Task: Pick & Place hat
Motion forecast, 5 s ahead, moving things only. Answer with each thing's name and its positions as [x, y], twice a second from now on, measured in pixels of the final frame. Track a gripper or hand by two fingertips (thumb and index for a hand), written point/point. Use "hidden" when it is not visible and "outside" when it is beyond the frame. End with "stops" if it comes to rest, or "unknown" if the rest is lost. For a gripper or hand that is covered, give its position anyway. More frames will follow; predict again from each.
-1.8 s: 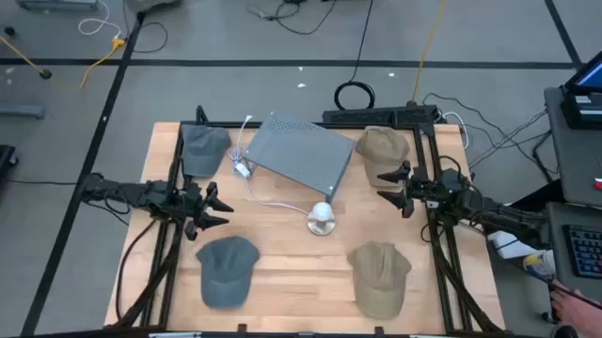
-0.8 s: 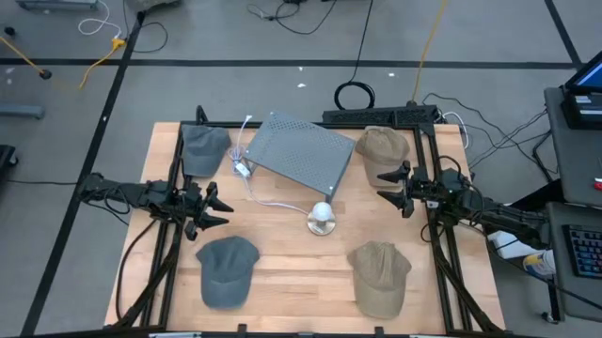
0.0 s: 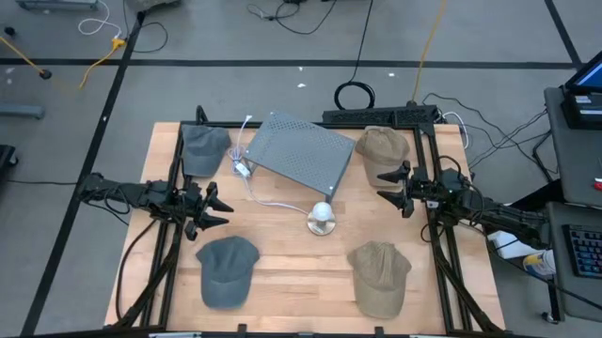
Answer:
robot's left gripper: [234, 213]/[229, 223] [234, 213]/[229, 223] [234, 213]/[229, 223] [229, 207]/[224, 217] [223, 202]/[219, 212] [228, 202]/[227, 212] [230, 208]/[233, 218] [223, 223]/[226, 234] [230, 211]/[234, 223] [235, 179]/[241, 190] [225, 156]/[232, 165]

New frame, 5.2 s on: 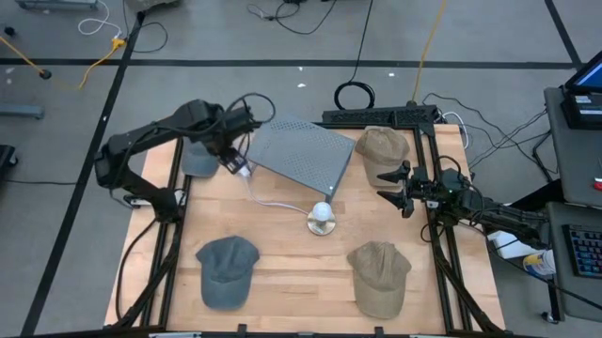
blue-gray baseball cap: [204, 149] [204, 149] [204, 149] [204, 149] [205, 150] [205, 151] [206, 150] [209, 143] [216, 137] [226, 130] [236, 124]
human hand: outside [195, 336]/[177, 333] [204, 325]/[183, 311] [206, 296]/[187, 281] [208, 295]/[189, 280] [210, 293]/[190, 279] [208, 295]/[187, 281] [196, 308]/[169, 292] outside outside outside
robot's left gripper: [218, 150]/[226, 158] [195, 131]/[206, 135] [197, 134]/[207, 137] [198, 135]/[208, 138] [201, 140]/[211, 142] [206, 144]/[216, 146] [210, 145]/[212, 146] [210, 137]/[210, 137] [206, 119]/[206, 119] [204, 106]/[204, 106] [218, 106]/[218, 106]

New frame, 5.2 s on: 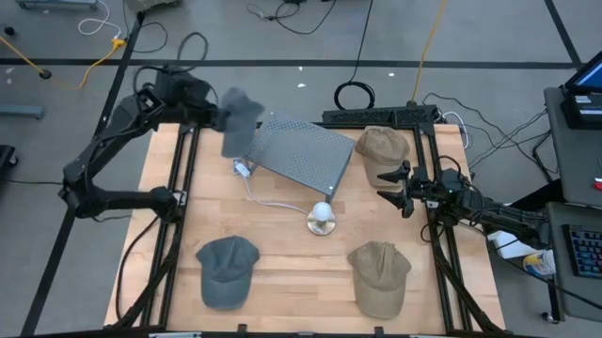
blue-gray baseball cap: [240, 121] [265, 144] [290, 166] [319, 180] [321, 186] [323, 185] [323, 184] [322, 185] [322, 180] [319, 173] [324, 179]
robot's left gripper: [231, 114]/[231, 114] [263, 135]/[263, 135] [288, 157]/[288, 157] [316, 170]/[316, 170] [320, 174]/[320, 174] [322, 176]/[322, 176] [321, 172]/[321, 172] [320, 173]/[320, 173] [320, 168]/[320, 168] [319, 163]/[319, 163] [318, 173]/[318, 173]
robot's right gripper: [377, 194]/[377, 179] [377, 194]/[377, 179] [377, 194]/[377, 179] [377, 194]/[377, 179] [377, 194]/[377, 179] [377, 193]/[377, 179] [395, 185]/[391, 168] [391, 171]/[388, 150] [376, 157]/[372, 135] [350, 175]/[344, 154] [347, 172]/[343, 152]

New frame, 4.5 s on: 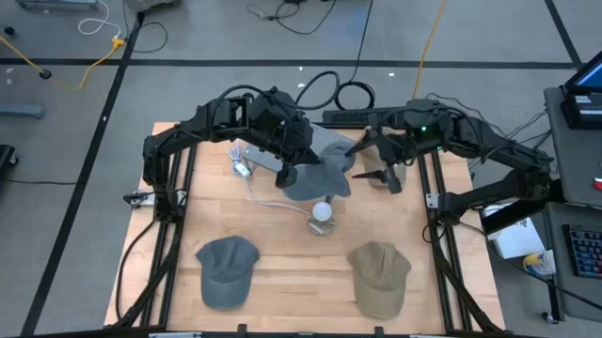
blue-gray baseball cap: [319, 173] [324, 179] [330, 185] [333, 187] [327, 168] [321, 150] [304, 129] [278, 118] [269, 126] [266, 131] [264, 134]
robot's left gripper: [319, 163]/[319, 163] [318, 173]/[318, 173] [320, 173]/[320, 173] [316, 166]/[316, 172] [302, 165]/[308, 179] [284, 146]/[291, 164] [256, 130]/[260, 149] [250, 128]/[253, 147] stops
robot's right gripper: [350, 175]/[344, 154] [347, 172]/[343, 152] [345, 168]/[344, 166] [356, 158]/[356, 157] [371, 145]/[371, 143] [348, 132]/[347, 131] [309, 92]/[309, 91] [277, 87]/[277, 86] [270, 98]/[271, 97] [271, 109]/[271, 108] [280, 119]/[280, 118]

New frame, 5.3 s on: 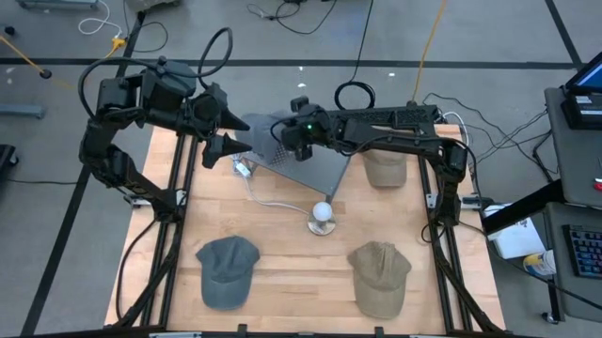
blue-gray baseball cap: [264, 136] [268, 137] [273, 139] [275, 139] stops
robot's left gripper: [249, 130]/[251, 149] [251, 132]/[253, 150] [254, 134]/[256, 152] [253, 136]/[255, 154] [253, 136]/[255, 154] [252, 138]/[254, 155] [241, 151]/[249, 162] [240, 183]/[249, 190] [229, 225]/[246, 231] [223, 246]/[240, 251] [217, 261]/[236, 263]
robot's right gripper: [284, 124]/[284, 123] [289, 129]/[289, 128] [292, 132]/[291, 128] [293, 145]/[291, 137] [300, 151]/[298, 131] [325, 157]/[328, 137] [358, 162]/[363, 143] stops

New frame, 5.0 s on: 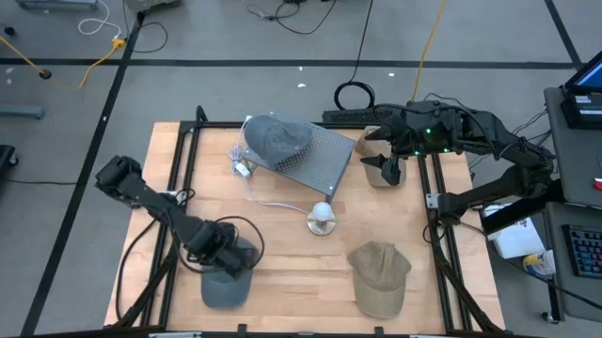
blue-gray baseball cap: [227, 271] [227, 271] [227, 271] [226, 267] [226, 256] [226, 240] [232, 213] [258, 178] [284, 143] [291, 136] [297, 130]
robot's left gripper: [217, 261]/[236, 263] [218, 270]/[234, 271] [220, 268]/[227, 269] [221, 269]/[222, 269] [224, 253]/[224, 253] [226, 238]/[226, 238] [218, 211]/[218, 211] [244, 180]/[244, 180] [268, 151]/[268, 151] [289, 139]/[289, 139] [290, 137]/[290, 137]
robot's right gripper: [360, 159]/[364, 139] [357, 160]/[361, 140] [353, 161]/[357, 141] [353, 161]/[357, 141] [352, 159]/[359, 143] [349, 155]/[359, 145] [342, 143]/[352, 142] [341, 149]/[351, 155] [340, 137]/[349, 145] [324, 125]/[330, 135] [317, 126]/[322, 135]

